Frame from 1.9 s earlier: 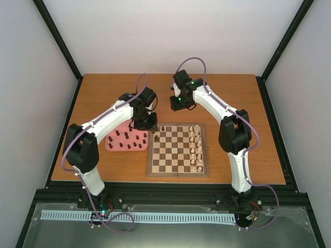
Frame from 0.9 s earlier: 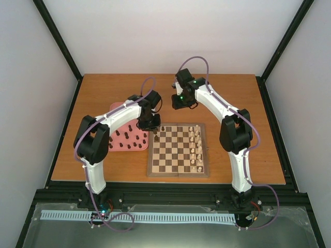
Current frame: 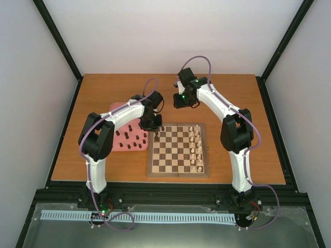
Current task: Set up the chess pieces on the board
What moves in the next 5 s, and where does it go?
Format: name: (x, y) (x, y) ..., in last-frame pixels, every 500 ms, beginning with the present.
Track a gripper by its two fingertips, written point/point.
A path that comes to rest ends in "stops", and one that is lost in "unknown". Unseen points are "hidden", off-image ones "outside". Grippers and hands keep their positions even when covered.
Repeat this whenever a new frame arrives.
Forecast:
robot's left gripper: (156, 131)/(158, 131) (156, 131)/(158, 131) (155, 132)/(159, 131) (152, 128)/(161, 127) (129, 117)/(142, 114) (91, 123)/(107, 114) (88, 135)/(103, 124) (92, 133)/(106, 122) stops
robot's right gripper: (175, 106)/(182, 105) (175, 106)/(182, 105) (175, 106)/(182, 105) (175, 106)/(182, 105) (172, 104)/(179, 103) (137, 114)/(144, 111) (128, 127)/(135, 124) (127, 129)/(134, 125) (126, 128)/(132, 125) (127, 128)/(132, 126) (129, 126)/(131, 125)

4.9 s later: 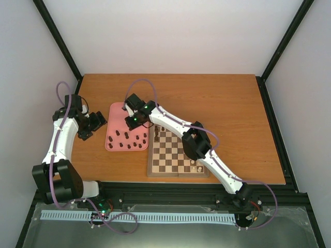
tall dark chess piece: (130, 128) hidden hidden hidden hidden hidden hidden hidden hidden (156, 143) (156, 143)
robot's right gripper: (129, 126)/(130, 126) (133, 104)/(135, 103) (157, 139)/(158, 138) (155, 141)/(157, 140) (154, 140)/(156, 140) (154, 142)/(156, 141) (155, 142)/(156, 141) (154, 142)/(157, 140) (154, 144)/(160, 141) (138, 126)/(147, 120) (138, 132)/(144, 128)

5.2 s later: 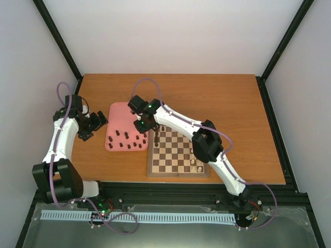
robot's right gripper: (141, 130)/(146, 127) (142, 136)/(147, 134) (143, 136)/(146, 135) (141, 130)/(142, 129) (158, 121)/(160, 120) (162, 130)/(163, 129) (162, 134)/(164, 133) stops

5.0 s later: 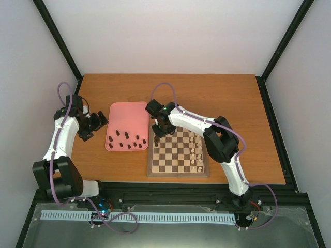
robot's right gripper: (160, 134)/(165, 132) (156, 125)/(163, 121) (132, 130)/(140, 126) (135, 137)/(140, 134) (135, 138)/(140, 135) (137, 137)/(138, 137) (138, 121)/(139, 120) (163, 132)/(165, 132) (163, 135)/(164, 134) (163, 137)/(164, 137) (163, 138)/(164, 138)

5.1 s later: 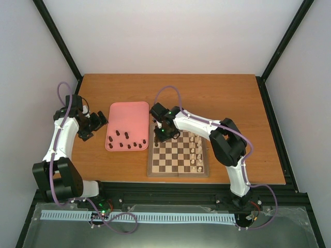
robot's right gripper: (163, 138)/(164, 138) (162, 139)/(164, 138) (160, 139)/(166, 137) (155, 125)/(163, 121) (133, 138)/(141, 133) (138, 140)/(144, 135) (141, 142)/(146, 139) (144, 141)/(146, 139) (139, 136)/(140, 136) (154, 130)/(155, 129) (166, 139)/(167, 138)

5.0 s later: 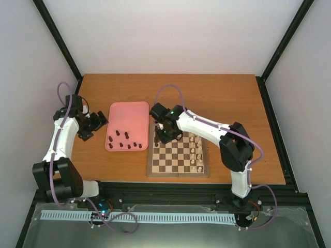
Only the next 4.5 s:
robot's right gripper: (166, 139)/(167, 139) (163, 140)/(164, 139) (162, 142)/(163, 142) (162, 144)/(163, 143) (161, 144)/(163, 142) (160, 144)/(165, 141) (153, 132)/(166, 125) (135, 114)/(151, 106) (123, 131)/(132, 126) (123, 137)/(130, 133)

